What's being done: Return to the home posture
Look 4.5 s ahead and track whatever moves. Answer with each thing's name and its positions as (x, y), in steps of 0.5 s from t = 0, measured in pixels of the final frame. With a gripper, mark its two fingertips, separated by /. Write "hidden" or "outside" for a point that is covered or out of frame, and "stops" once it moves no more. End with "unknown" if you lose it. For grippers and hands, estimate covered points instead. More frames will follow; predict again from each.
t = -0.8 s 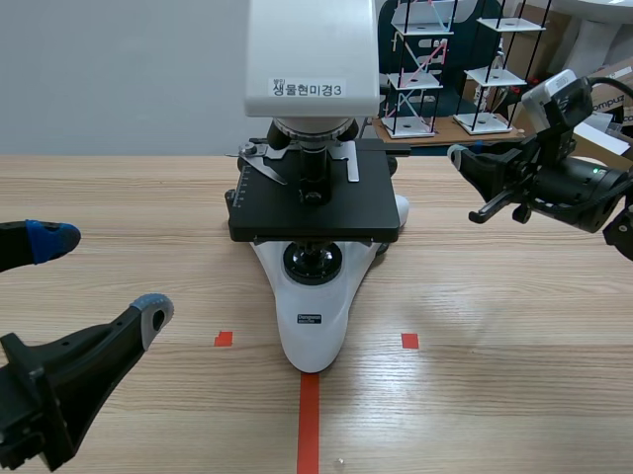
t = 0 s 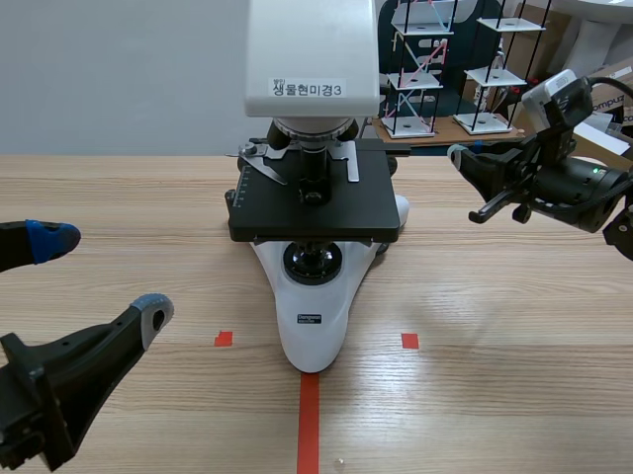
robot's right gripper: (461, 153)/(461, 153) (461, 153)/(461, 153) (471, 181)/(486, 170) (520, 248)/(585, 193) (502, 308)/(573, 234) (501, 313)/(574, 242) stops

